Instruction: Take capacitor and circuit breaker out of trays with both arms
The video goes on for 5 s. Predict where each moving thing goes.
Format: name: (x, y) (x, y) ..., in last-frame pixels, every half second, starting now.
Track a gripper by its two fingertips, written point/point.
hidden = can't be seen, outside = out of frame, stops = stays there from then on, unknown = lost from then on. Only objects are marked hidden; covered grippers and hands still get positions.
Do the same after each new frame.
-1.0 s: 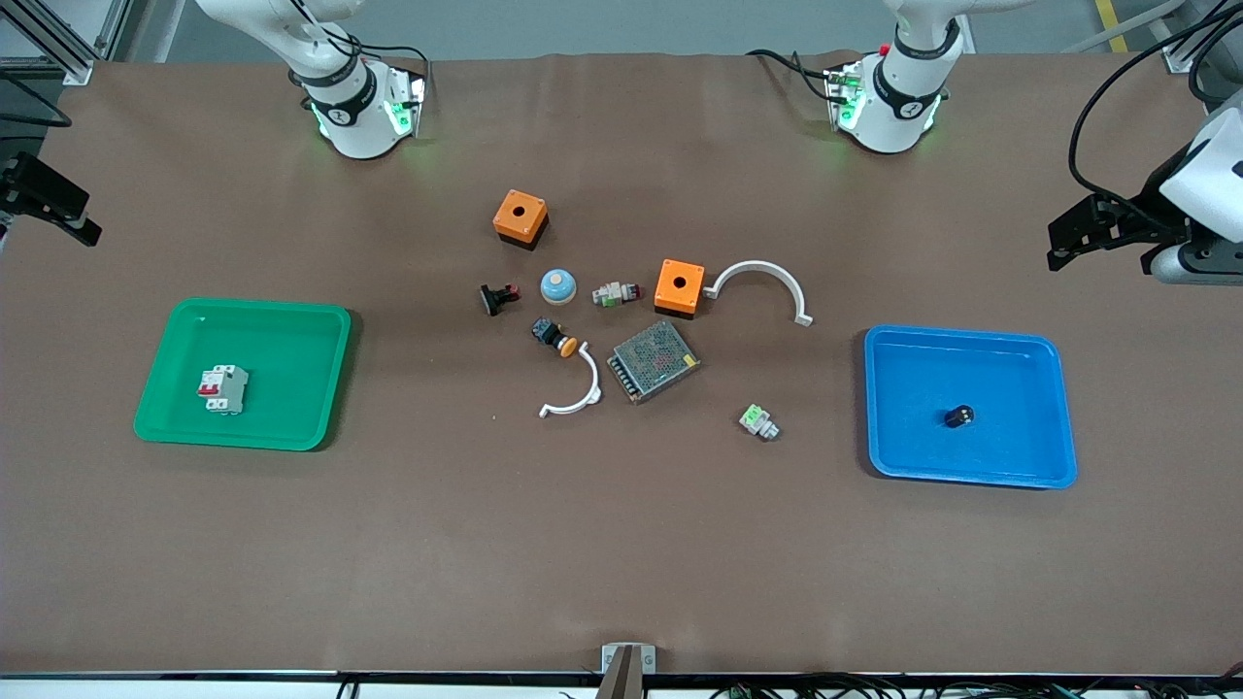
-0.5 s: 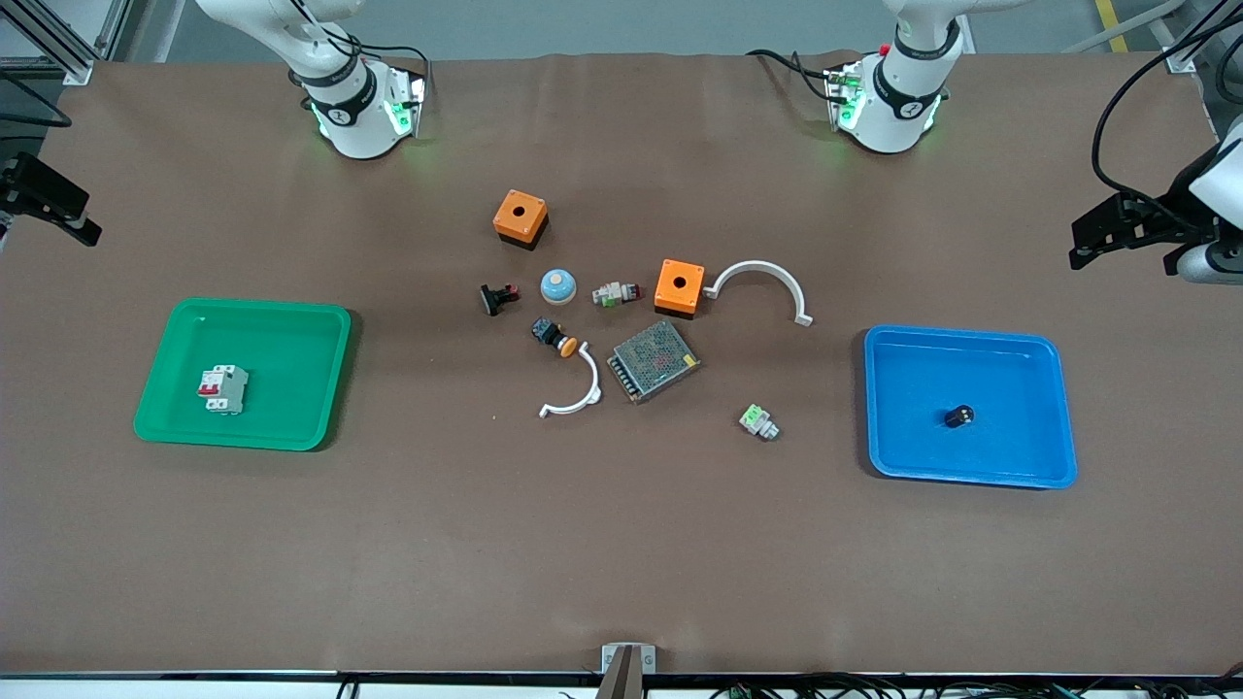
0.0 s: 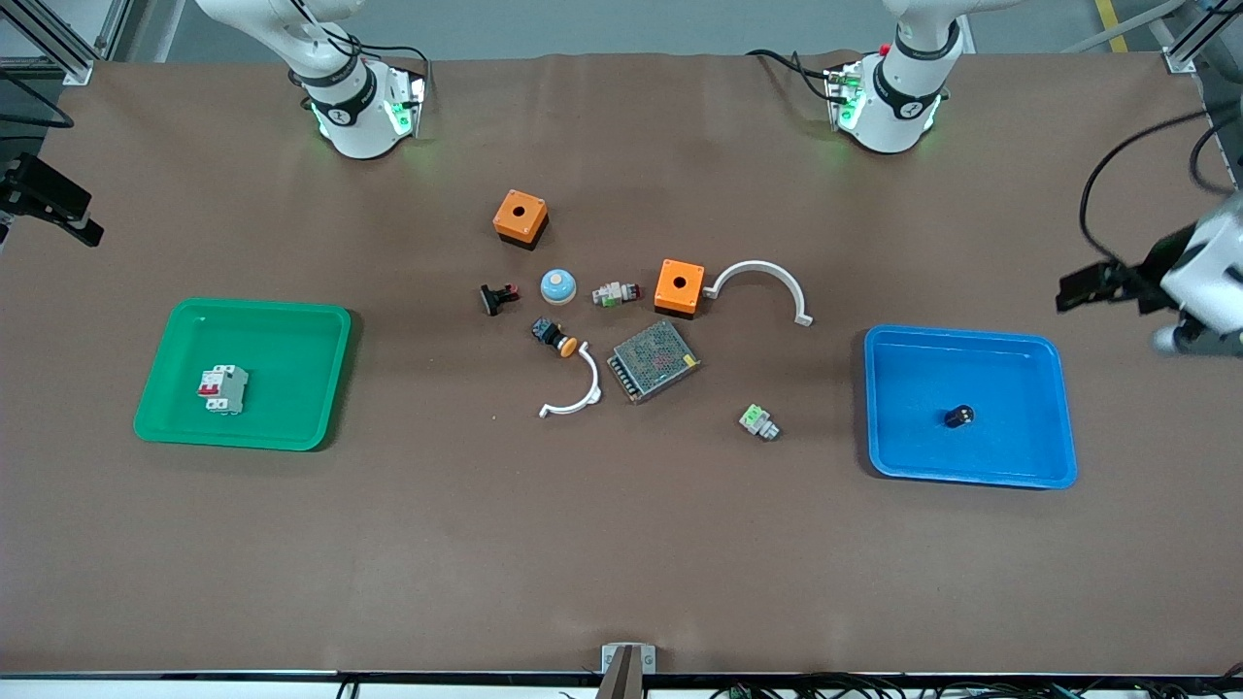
small black capacitor: (959, 415) (959, 415) (959, 415) (959, 415) (959, 415) (959, 415) (959, 415) (960, 411) (934, 395) (834, 368) (777, 355)
white and red circuit breaker: (223, 388) (223, 388) (223, 388) (223, 388) (223, 388) (223, 388) (223, 388) (222, 390) (232, 388) (283, 373) (364, 376)
robot's left gripper: (1060, 308)/(1135, 310) (1023, 359)/(1084, 357) (989, 392)/(1045, 391) (944, 405)/(991, 406) (943, 407)/(986, 408) (945, 415)/(984, 416) (944, 418)/(977, 418) (951, 416)/(969, 416) (940, 398)/(959, 395) (829, 364)/(848, 359) (764, 357)/(780, 351)
robot's right gripper: (7, 238)/(96, 238) (23, 251)/(109, 252) (43, 274)/(120, 271) (91, 350)/(154, 339) (153, 365)/(208, 354) (179, 383)/(231, 371) (188, 385)/(235, 374) (198, 388)/(231, 380) (200, 391)/(221, 385) (230, 370)/(253, 366) (378, 369)/(400, 370)

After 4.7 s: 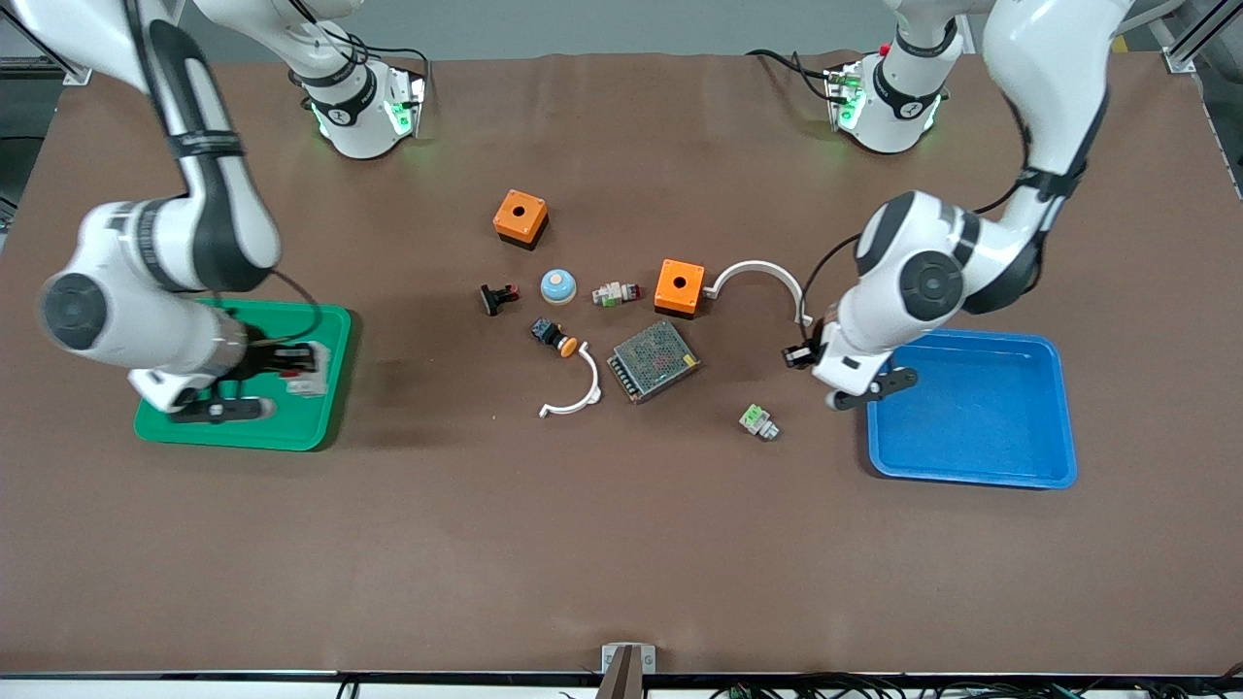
small black capacitor: (794, 357) (765, 354) (752, 349) (761, 346) stops
white and red circuit breaker: (303, 367) (404, 382) (484, 393) (510, 392) stops
robot's left gripper: (794, 361)/(812, 355) (758, 354)/(774, 347) (746, 353)/(772, 340) (767, 382)/(812, 355) (833, 429)/(881, 395) (899, 445)/(955, 412) (1001, 420)/(1069, 386) (1036, 378)/(1112, 347) (1096, 301)/(1175, 279) (1057, 268)/(1137, 257) (1037, 238)/(1120, 236)
robot's right gripper: (294, 367)/(317, 365) (421, 373)/(443, 376) (476, 384)/(497, 388) (501, 384)/(522, 388) (503, 383)/(526, 388) (440, 325)/(498, 337) (283, 250)/(348, 256) (155, 256)/(220, 255) (80, 272)/(158, 271) (72, 283)/(150, 282) (51, 264)/(133, 264)

